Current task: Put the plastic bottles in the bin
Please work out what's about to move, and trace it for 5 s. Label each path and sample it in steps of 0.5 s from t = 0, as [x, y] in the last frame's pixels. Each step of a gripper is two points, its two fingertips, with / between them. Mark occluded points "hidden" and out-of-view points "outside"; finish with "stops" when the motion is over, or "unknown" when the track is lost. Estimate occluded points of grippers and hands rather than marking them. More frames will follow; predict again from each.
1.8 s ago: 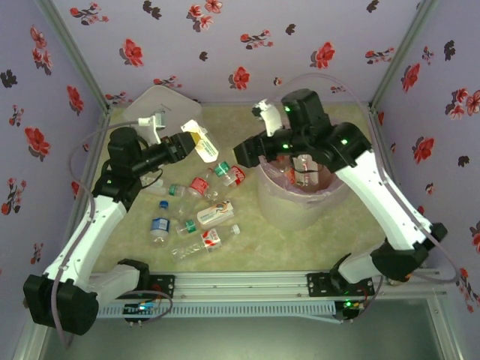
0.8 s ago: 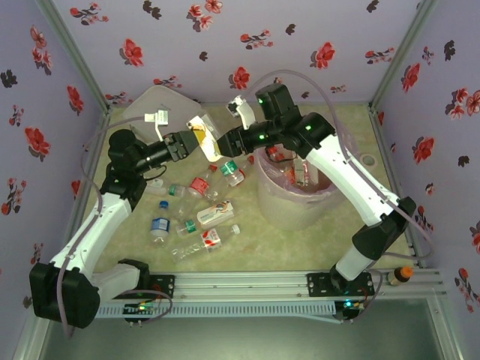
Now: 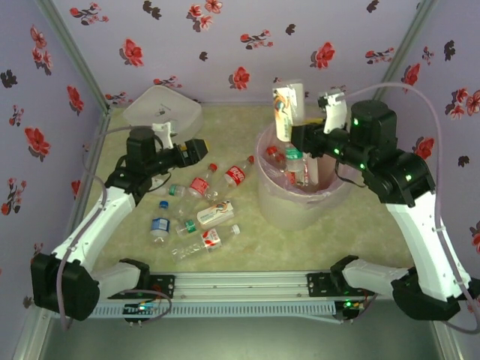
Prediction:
tea bottle with green neck band: [290, 124] [318, 154] [318, 162] [317, 170] [317, 175] stops
red-capped cola bottle: [229, 181] [229, 181] [229, 181] [229, 181] [230, 180] [231, 179] [232, 178] [225, 164] [218, 149] [222, 142] [242, 135]
robot's left gripper: [193, 148]/[208, 142] [193, 169]/[213, 166] [193, 173]/[215, 172] [195, 177]/[218, 179] [207, 180]/[228, 184] [217, 181]/[235, 187] [222, 181]/[232, 185] [211, 157]/[222, 160] [200, 155]/[209, 157] [211, 156]/[219, 159] [205, 156]/[228, 166]
robot's right gripper: [292, 125]/[304, 122] [318, 152]/[330, 150] [310, 172]/[320, 171] [299, 174]/[322, 172] [303, 143]/[334, 143] [309, 138]/[340, 138] [311, 143]/[343, 142] [297, 124]/[327, 122] [231, 116]/[256, 113] [223, 115]/[236, 113] [239, 103]/[245, 101]

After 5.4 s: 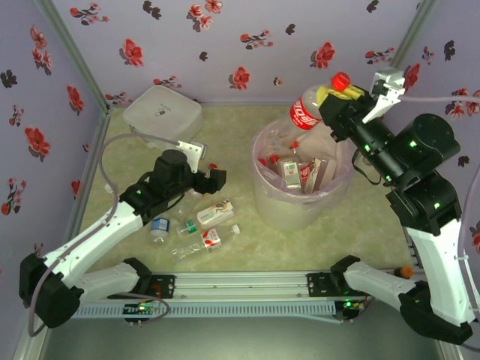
red-capped cola bottle: [302, 116] [293, 137] [285, 158] [281, 167] stops
second red-capped cola bottle: [195, 191] [195, 191] [195, 191] [195, 191] [196, 191] [199, 189] [201, 173] [205, 151] [223, 160] [223, 160] [256, 135]
robot's left gripper: [199, 161]/[223, 167] [189, 184]/[213, 189] [189, 190]/[213, 194] [193, 191]/[216, 194] [186, 192]/[208, 195] [188, 199]/[206, 202] [193, 190]/[205, 191] [199, 167]/[209, 169] [217, 172]/[225, 177] [218, 172]/[225, 176] [208, 166]/[231, 178]
robot's right gripper: [323, 85]/[331, 83] [296, 112]/[304, 111] [280, 141]/[287, 141] [281, 141]/[288, 141] [291, 138]/[313, 138] [301, 135]/[325, 136] [296, 139]/[324, 139] [290, 133]/[317, 128] [238, 118]/[254, 114] [231, 120]/[236, 119] [250, 93]/[255, 91]

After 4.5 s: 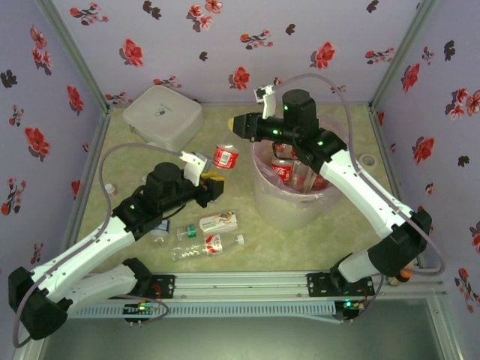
red-capped cola bottle: [282, 169] [282, 169] [282, 169] [280, 168] [270, 163] stops
second red-capped cola bottle: [223, 160] [256, 135] [279, 134] [293, 150] [287, 168] [285, 167] [287, 164] [289, 161] stops
robot's left gripper: [218, 172]/[225, 177] [208, 166]/[231, 178] [207, 174]/[230, 184] [205, 187]/[227, 199] [213, 183]/[234, 195] [222, 177]/[242, 188] [224, 178]/[244, 188] [228, 180]/[247, 190] [231, 178]/[251, 187] [213, 179]/[237, 191] [199, 226]/[223, 240]
robot's right gripper: [231, 120]/[236, 119] [249, 94]/[254, 92] [326, 86]/[335, 84] [300, 109]/[308, 107] [282, 133]/[289, 131] [279, 134]/[292, 131] [289, 114]/[299, 112] [285, 124]/[289, 123] [288, 145]/[290, 145] [283, 137]/[303, 135] [293, 135]/[318, 133]

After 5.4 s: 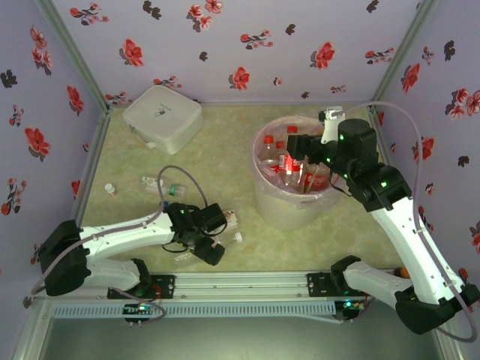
tea bottle with green neck band: [311, 175] [311, 175] [311, 175] [311, 175] [311, 175] [311, 175] [311, 175] [311, 175] [308, 176] [302, 175] [296, 173]
second red-capped cola bottle: [290, 161] [290, 161] [290, 161] [290, 161] [290, 161] [290, 161] [290, 161] [290, 161] [288, 161] [285, 163] [281, 167]
white-capped bottle with red and white label: [207, 249] [208, 235] [206, 201] [209, 175] [217, 164] [226, 152] [266, 150] [314, 150] [315, 150] [310, 155] [305, 161]
second tea bottle with green neck band: [209, 225] [204, 213] stops
robot's left gripper: [192, 240]/[217, 253] [198, 233]/[215, 243] [197, 203]/[214, 207] [203, 170]/[218, 175] [211, 162]/[226, 168] [206, 158]/[231, 168] [205, 160]/[230, 167] [206, 171]/[232, 177] [199, 181]/[226, 187] [199, 190]/[225, 197] [201, 188]/[227, 194]
robot's right gripper: [293, 135]/[319, 131] [295, 135]/[322, 131] [296, 136]/[322, 132] [245, 127]/[267, 119] [220, 136]/[231, 130] [226, 127]/[233, 124] [342, 79]/[356, 78] [323, 102]/[336, 99] [318, 109]/[329, 109] [315, 104]/[325, 104] [316, 113]/[326, 113]

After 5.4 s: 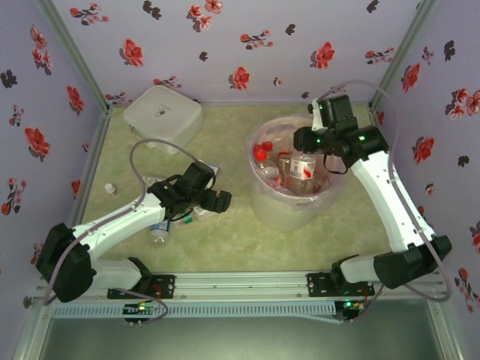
second tea bottle with green neck band: [203, 211] [203, 211] [204, 211] [204, 207] [206, 195] [211, 173] [214, 166] [214, 167] [242, 131] [264, 121] [280, 122]
robot's left gripper: [200, 188]/[226, 194] [199, 190]/[225, 196] [194, 201]/[219, 209] [198, 205]/[216, 212] [197, 185]/[211, 189] [200, 166]/[212, 169] [208, 164]/[218, 168] [206, 167]/[216, 171] [187, 166]/[213, 174] [187, 170]/[214, 175] [184, 174]/[211, 178]
robot's right gripper: [298, 139]/[307, 139] [287, 139]/[303, 138] [301, 131]/[326, 130] [303, 133]/[328, 131] [295, 131]/[316, 128] [250, 133]/[268, 126] [211, 147]/[232, 134] [206, 144]/[219, 136] [227, 119]/[242, 109] [314, 81]/[335, 78] [281, 96]/[299, 92]

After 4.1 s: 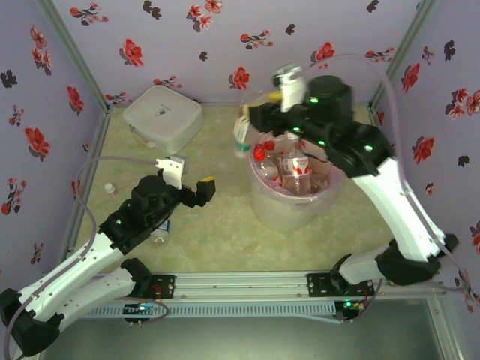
red-capped cola bottle: [268, 171] [268, 171] [270, 172] [274, 174] [279, 176] stops
white-capped bottle with red and white label: [296, 166] [298, 166] [300, 166] [303, 165] [307, 165] [309, 165] [310, 165] [307, 168] [303, 169] [306, 169] [307, 169]
second tea bottle with green neck band: [249, 122] [268, 121] [280, 124] [281, 133] [283, 142] [282, 148] [279, 148] stops
robot's left gripper: [185, 167]/[212, 174] [187, 170]/[213, 175] [183, 174]/[211, 179] [184, 177]/[211, 181] [186, 178]/[213, 181] [187, 178]/[213, 182] [181, 181]/[208, 183] [160, 196]/[188, 191] [148, 213]/[176, 204] [145, 223]/[172, 212] [139, 202]/[158, 182]
robot's right gripper: [251, 104]/[268, 96] [302, 83]/[323, 79] [284, 94]/[302, 92] [297, 97]/[313, 99] [298, 115]/[314, 117] [284, 130]/[298, 132] [292, 120]/[318, 123] [268, 143]/[281, 136] [264, 149]/[272, 145] [267, 138]/[292, 128] [290, 134]/[318, 128]

